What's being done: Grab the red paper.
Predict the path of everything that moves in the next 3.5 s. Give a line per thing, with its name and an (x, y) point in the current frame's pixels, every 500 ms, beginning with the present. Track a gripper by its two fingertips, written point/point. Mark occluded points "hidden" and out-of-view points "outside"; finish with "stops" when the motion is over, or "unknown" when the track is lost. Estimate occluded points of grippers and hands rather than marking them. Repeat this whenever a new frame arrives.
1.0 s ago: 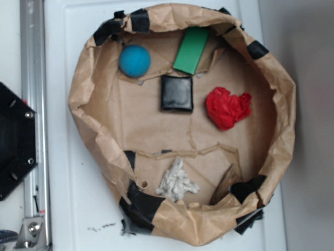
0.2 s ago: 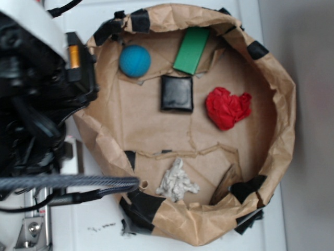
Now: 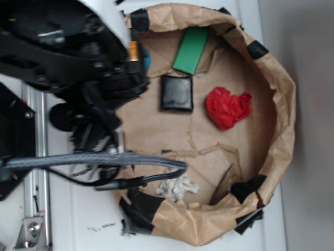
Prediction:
crumpled red paper: (228, 108) (228, 108) (228, 108) (228, 108) hidden (214, 102) (159, 75) (147, 121)
black robot gripper: (86, 107)/(91, 50) (151, 99)/(156, 45) (162, 99)/(167, 47) (202, 116)/(206, 73) (223, 122)/(225, 91) (216, 109)/(217, 94) (167, 81)/(169, 65) (157, 127)/(158, 110)

